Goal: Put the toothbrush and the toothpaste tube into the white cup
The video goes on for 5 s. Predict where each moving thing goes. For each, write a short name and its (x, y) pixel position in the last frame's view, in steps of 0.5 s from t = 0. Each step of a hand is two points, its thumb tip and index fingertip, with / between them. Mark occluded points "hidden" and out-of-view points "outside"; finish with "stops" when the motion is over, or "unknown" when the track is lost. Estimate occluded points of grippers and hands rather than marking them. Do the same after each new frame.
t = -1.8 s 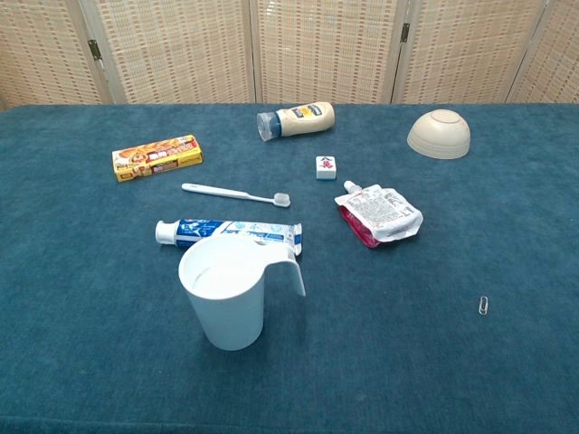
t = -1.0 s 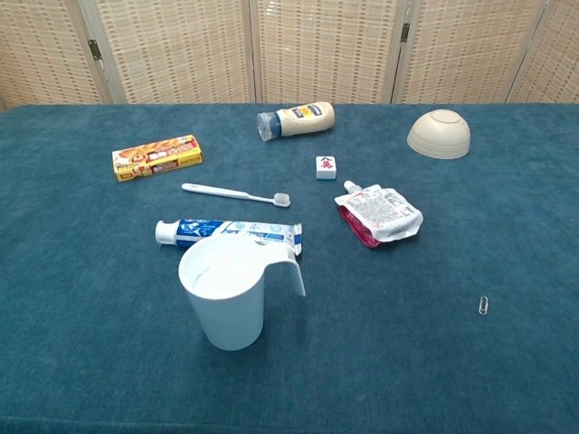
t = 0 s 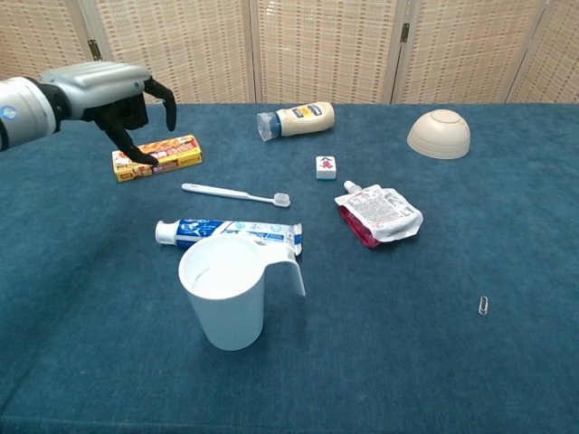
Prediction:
white toothbrush: (236, 194) (236, 194) (236, 194) (236, 194) (236, 194) (244, 177) (255, 142) (265, 116) (279, 138) (270, 175) (259, 251)
black and silver robot hand: (157, 163)/(172, 128) (196, 181)/(203, 161) (218, 191)/(223, 176) (227, 198)/(231, 186) (229, 199)/(232, 189) (239, 184)/(239, 174) (248, 154)/(247, 145) (254, 137)/(255, 126) (267, 163)/(267, 150) (256, 199)/(258, 185) (236, 224)/(269, 185)

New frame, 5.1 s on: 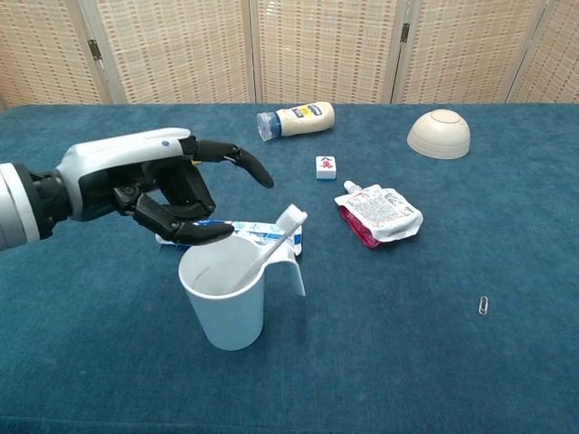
blue and white toothpaste tube: (230, 236) (230, 236) (230, 236) (230, 236) (231, 244) (231, 244) (227, 198) (206, 128) (191, 110) (188, 134) (193, 177)
black and silver robot hand: (233, 229)/(271, 185) (198, 146)/(224, 117) (206, 204)/(228, 180) (212, 237)/(246, 210) (226, 253)/(257, 232) (226, 252)/(251, 232) (235, 204)/(240, 179) (206, 126)/(209, 89) (184, 109)/(185, 62) (178, 139)/(176, 84) (184, 187)/(184, 130)

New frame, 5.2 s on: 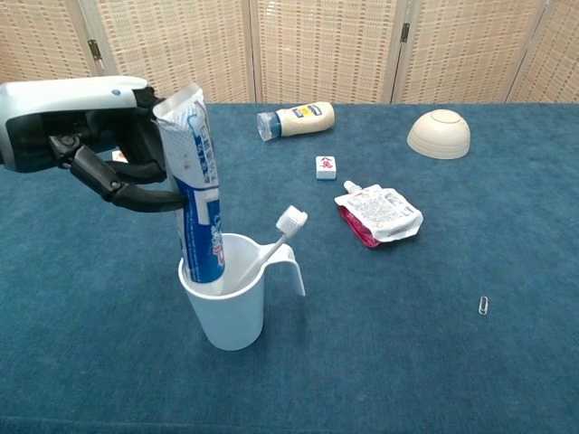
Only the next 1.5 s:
blue and white toothpaste tube: (194, 191) (205, 250) stops
black and silver robot hand: (185, 201)/(185, 145) (172, 216)/(235, 145) (85, 105)/(120, 60) outside

